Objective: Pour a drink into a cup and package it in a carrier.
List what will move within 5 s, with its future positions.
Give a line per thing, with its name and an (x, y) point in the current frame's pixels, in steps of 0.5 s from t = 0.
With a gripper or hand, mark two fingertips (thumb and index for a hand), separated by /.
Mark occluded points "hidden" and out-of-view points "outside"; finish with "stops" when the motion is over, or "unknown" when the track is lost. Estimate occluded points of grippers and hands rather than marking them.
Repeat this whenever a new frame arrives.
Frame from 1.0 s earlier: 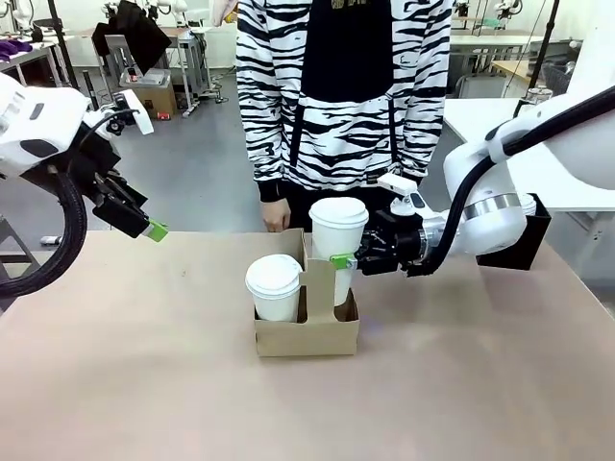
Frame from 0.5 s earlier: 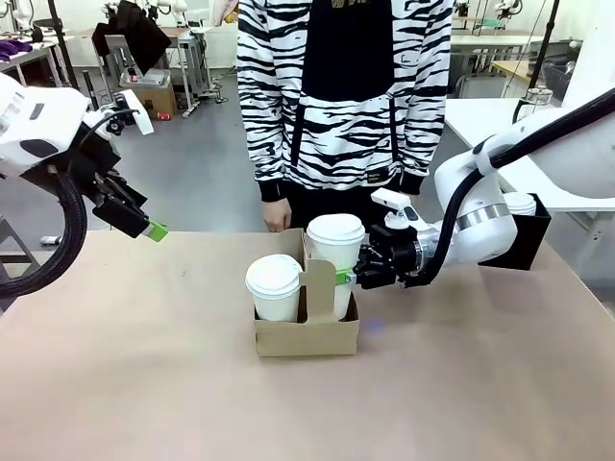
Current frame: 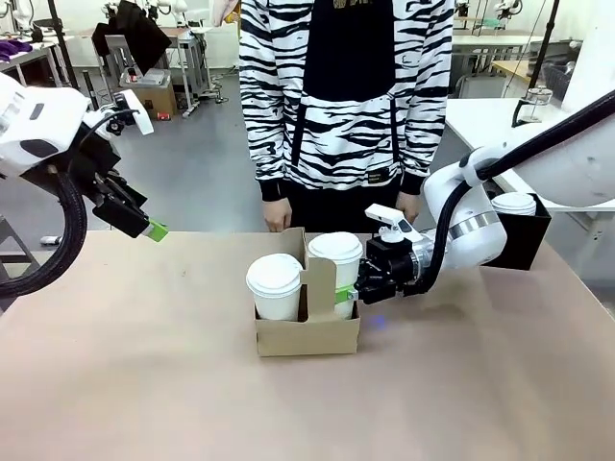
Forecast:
white lidded paper cup: (333, 282) (336, 289) (336, 291) (335, 293) (335, 293) (335, 293) (335, 293) (337, 293) (339, 292) (363, 217) (431, 153)
white lidded paper cup: (278, 299) (279, 297) (279, 296) (279, 298) (279, 298) (279, 298) (279, 298) (280, 296) (282, 294) (325, 218) (430, 158)
brown cardboard cup carrier: (307, 307) (308, 307) (308, 305) (307, 307) (307, 307) (307, 307) (307, 307) (309, 306) (310, 304) (342, 229) (429, 163)
hand on the left: (288, 228)/(282, 233) (288, 227)/(282, 232) (289, 227)/(282, 232) (290, 227)/(283, 232) (289, 227)/(283, 232) (293, 223)/(286, 228) (304, 212)/(297, 218) (312, 224)/(304, 230) (317, 250)/(309, 256) (364, 176)/(354, 181) (455, 118)/(448, 123)
hand on the right: (396, 220)/(400, 227) (396, 219)/(399, 226) (396, 218)/(397, 225) (397, 219)/(395, 225) (397, 221)/(393, 227) (396, 224)/(392, 229) (396, 226)/(391, 231) (393, 219)/(389, 224) (389, 206)/(384, 212) outside outside
robot's right gripper: (312, 281)/(333, 298) (314, 284)/(340, 305) (336, 270)/(360, 295) (384, 248)/(396, 275) (476, 230)/(458, 250) (506, 247)/(474, 256) stops

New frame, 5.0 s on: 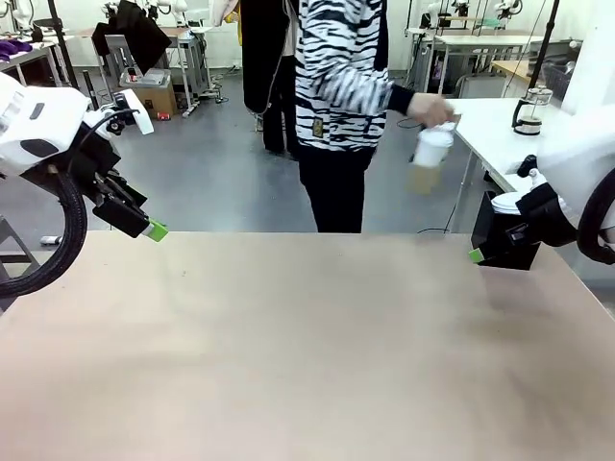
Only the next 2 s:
white lidded paper cup: (431, 153) (473, 139) (515, 126) (548, 115) (548, 115)
white lidded paper cup: (430, 158) (467, 143) (505, 129) (535, 118) (535, 118)
brown cardboard cup carrier: (429, 163) (469, 148) (510, 132) (543, 120) (543, 120)
hand on the left: (455, 118)/(448, 123) (496, 105)/(493, 109) (538, 92)/(539, 95) (556, 94)/(559, 98) (483, 158)/(477, 165)

